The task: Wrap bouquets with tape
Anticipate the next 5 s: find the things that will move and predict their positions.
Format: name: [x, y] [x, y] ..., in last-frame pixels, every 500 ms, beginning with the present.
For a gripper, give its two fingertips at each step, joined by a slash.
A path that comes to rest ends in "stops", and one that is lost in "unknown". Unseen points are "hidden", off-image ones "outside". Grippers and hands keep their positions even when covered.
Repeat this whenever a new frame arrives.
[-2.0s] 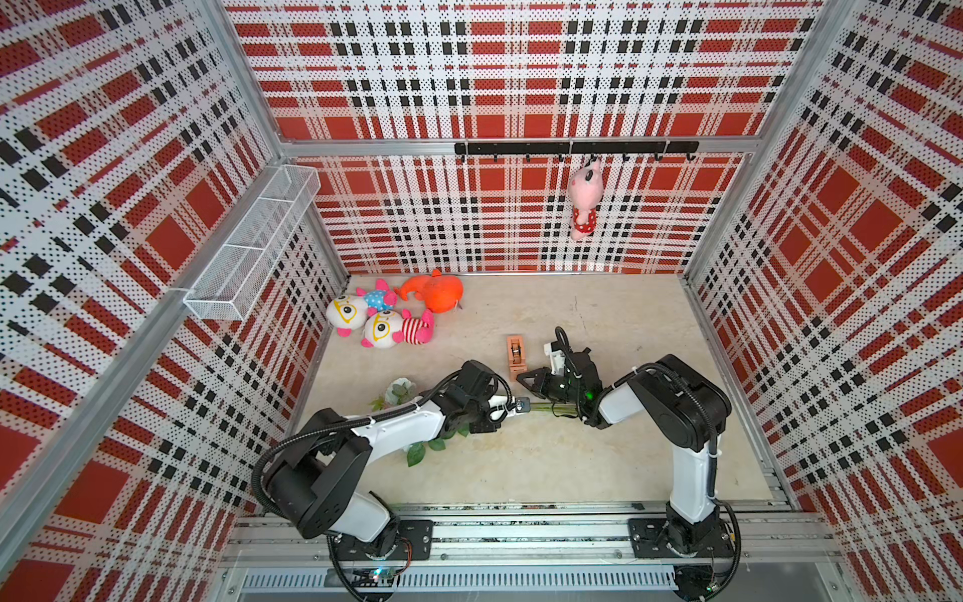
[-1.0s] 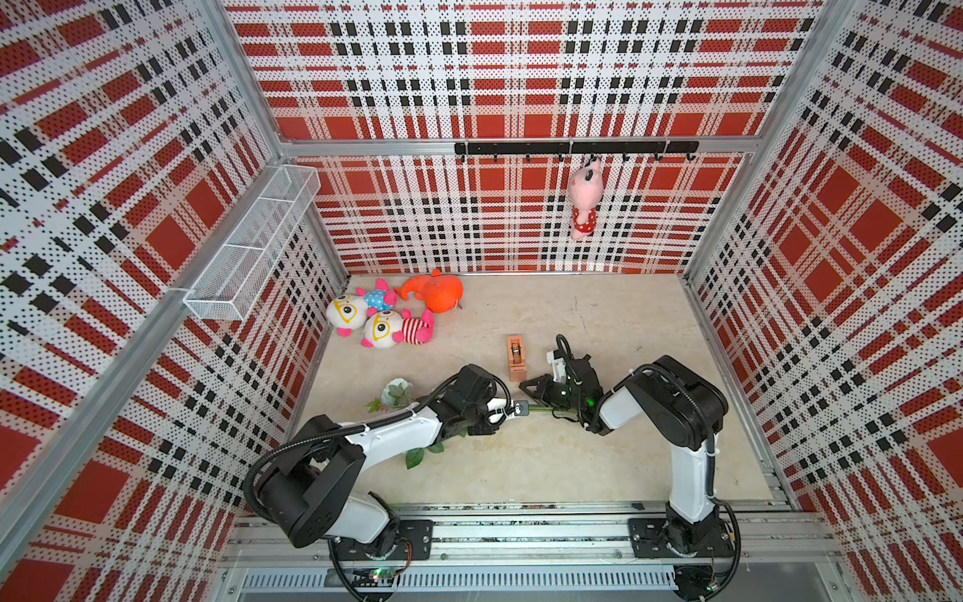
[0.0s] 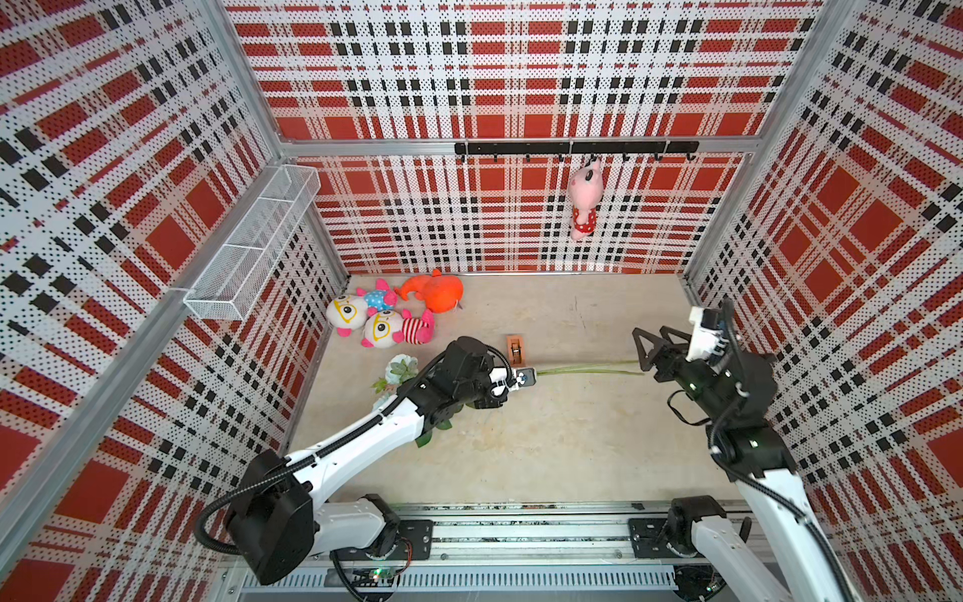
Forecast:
pale blue flower bouquet: [474, 385] [484, 369] [484, 370] [484, 371] [484, 372] [483, 375] stops
robot's left gripper: [512, 374]/[513, 378] [522, 349]/[523, 353] [525, 348]/[526, 353] [523, 351]/[525, 356] [521, 348]/[522, 352] [518, 347]/[520, 352] [517, 353]/[519, 357] [519, 364]/[521, 368] [523, 383]/[523, 387] [522, 382]/[522, 385] [520, 374]/[521, 378]
robot's right gripper: [635, 331]/[661, 329] [557, 407]/[574, 380] [533, 376]/[557, 353] [522, 367]/[539, 350] [530, 364]/[531, 363] [536, 374]/[537, 373] [535, 359]/[536, 359] [546, 340]/[551, 339] [590, 322]/[606, 324] [563, 398]/[578, 384] [538, 404]/[556, 383]

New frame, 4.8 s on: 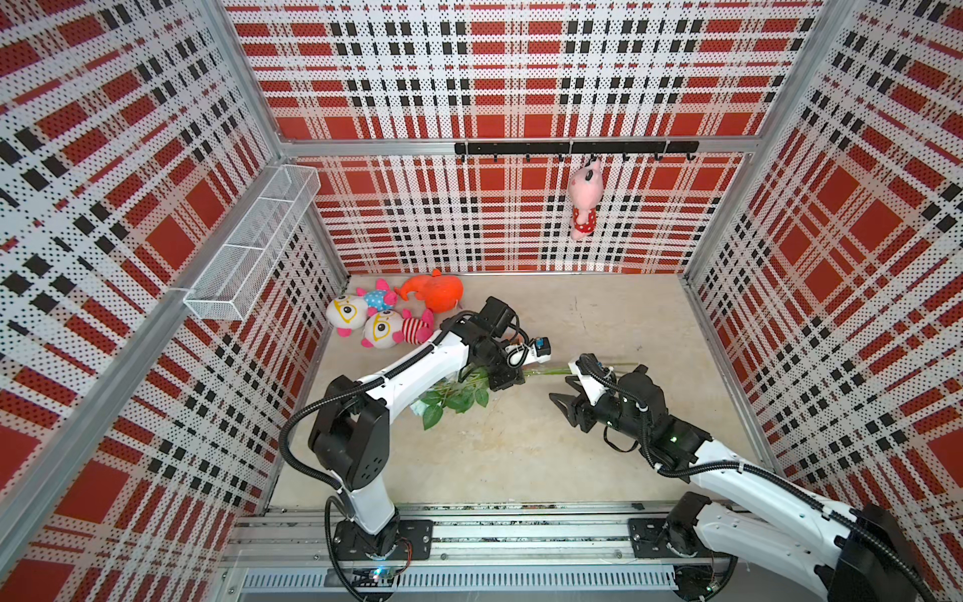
robot's right gripper: [550, 396]/[565, 381] [532, 403]/[551, 379] [528, 407]/[546, 380] [534, 416]/[552, 385] [545, 393]/[560, 370] [546, 377]/[555, 363] [556, 357]/[565, 345] [587, 329]/[605, 312] [553, 384]/[560, 365] [536, 375]/[541, 358] [535, 386]/[537, 365]

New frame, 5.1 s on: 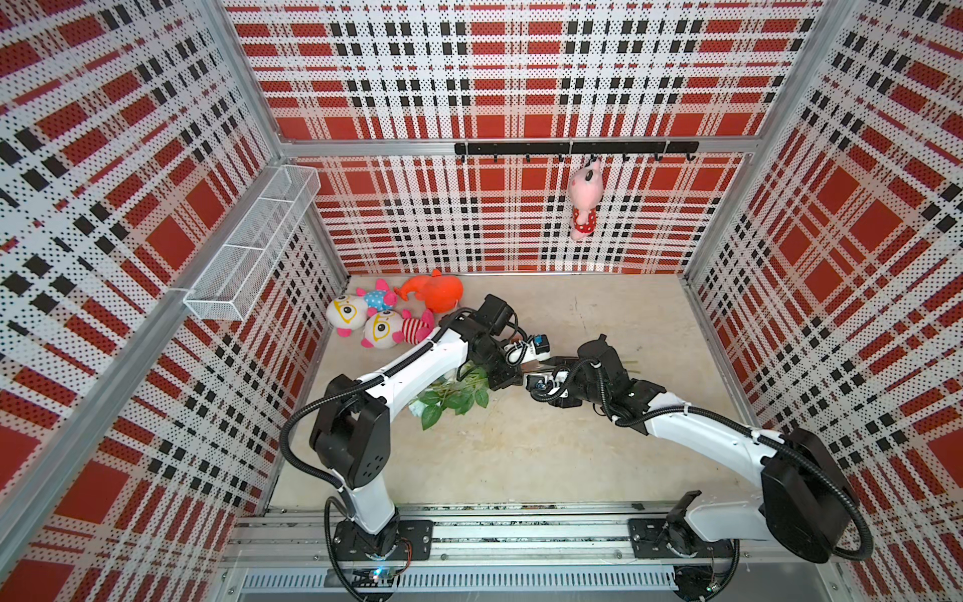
robot's right gripper: [540, 387]/[542, 362] [546, 386]/[552, 360] [527, 388]/[529, 367] [528, 386]/[530, 367] [534, 382]/[534, 370] [537, 381]/[539, 366] [565, 404]/[586, 370] [542, 406]/[560, 381] [531, 380]/[551, 356] [527, 375]/[541, 355] [528, 380]/[537, 363]

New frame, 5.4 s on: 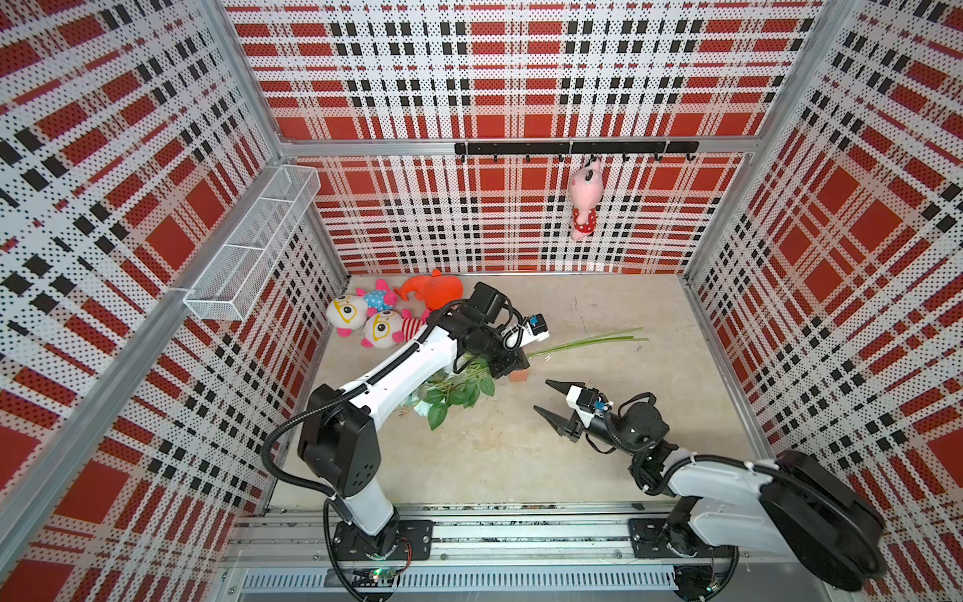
robot's right gripper: [535, 406]/[547, 382] [545, 385]/[554, 355] [544, 371]/[544, 352] [539, 362]/[539, 349] [532, 368]/[531, 354] [533, 364]/[532, 359] [536, 374]/[536, 360] [556, 398]/[567, 357] [555, 420]/[577, 391] [547, 377]/[566, 363] [540, 364]/[551, 351]

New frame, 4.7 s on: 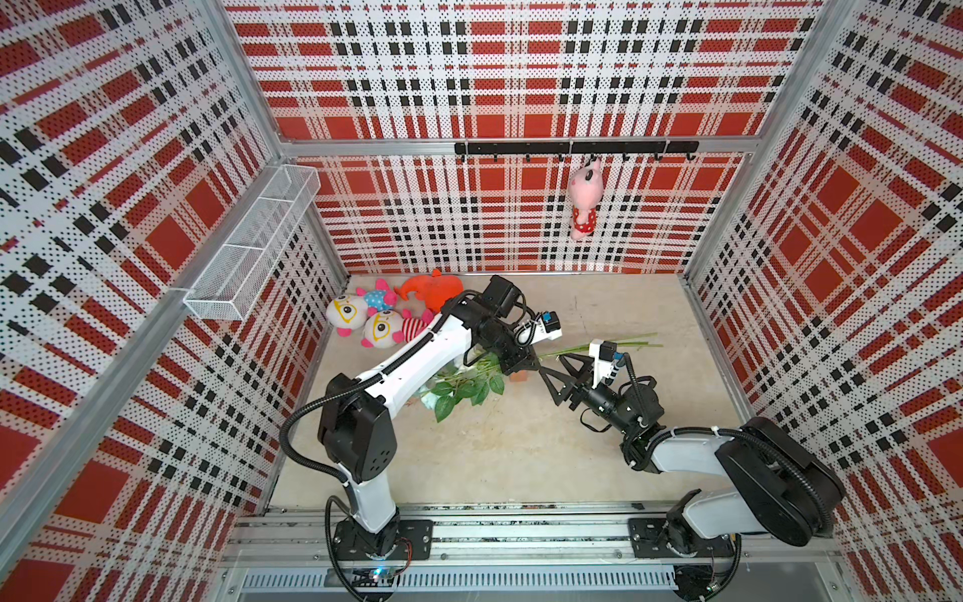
pale blue flower bouquet: [495, 372] [497, 371] [498, 370] [496, 372] [492, 375] [492, 375] [492, 375] [491, 376] [485, 395] [480, 414] [481, 422]
robot's left gripper: [538, 365]/[539, 369] [539, 364]/[540, 368] [539, 363]/[541, 366] [538, 366]/[539, 370] [534, 373]/[535, 377] [534, 376]/[535, 379] [535, 377]/[536, 380] [533, 376]/[534, 379] [531, 385]/[532, 388] [517, 418]/[518, 421] [510, 396]/[522, 426]
robot's right gripper: [542, 368]/[559, 354] [541, 364]/[549, 353] [547, 367]/[555, 358] [545, 362]/[554, 353] [567, 377]/[580, 360] [554, 387]/[559, 368] [551, 367]/[553, 355] [550, 366]/[550, 362] [563, 384]/[572, 352] [580, 386]/[604, 355] [581, 378]/[611, 349]

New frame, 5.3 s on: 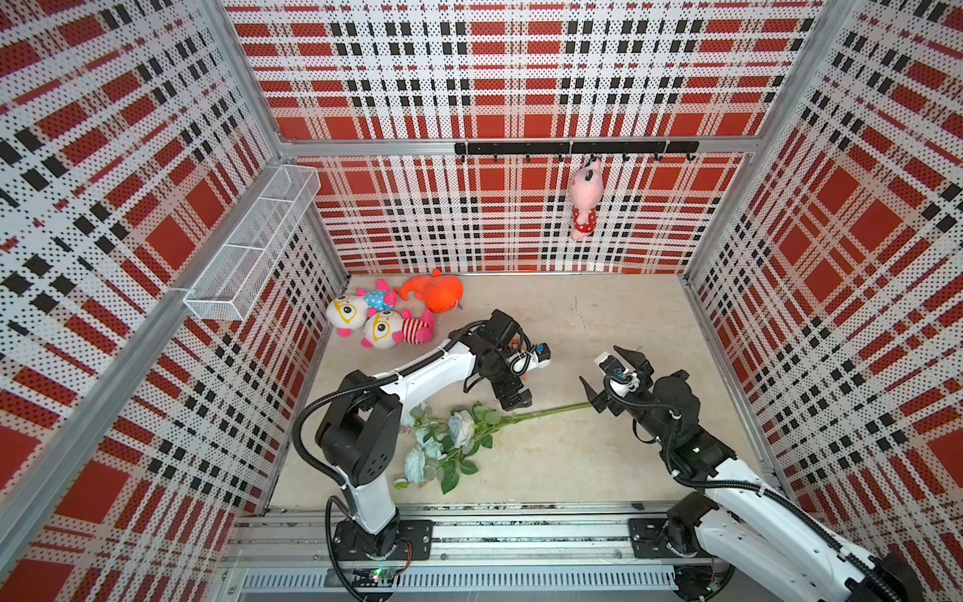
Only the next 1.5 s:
robot's left gripper: [516, 373]/[528, 405] [366, 339]/[406, 338] [358, 373]/[394, 363] [379, 352]/[415, 349]
robot's right gripper: [583, 376]/[616, 348] [643, 347]/[684, 351] [640, 357]/[678, 363] [627, 360]/[664, 360]

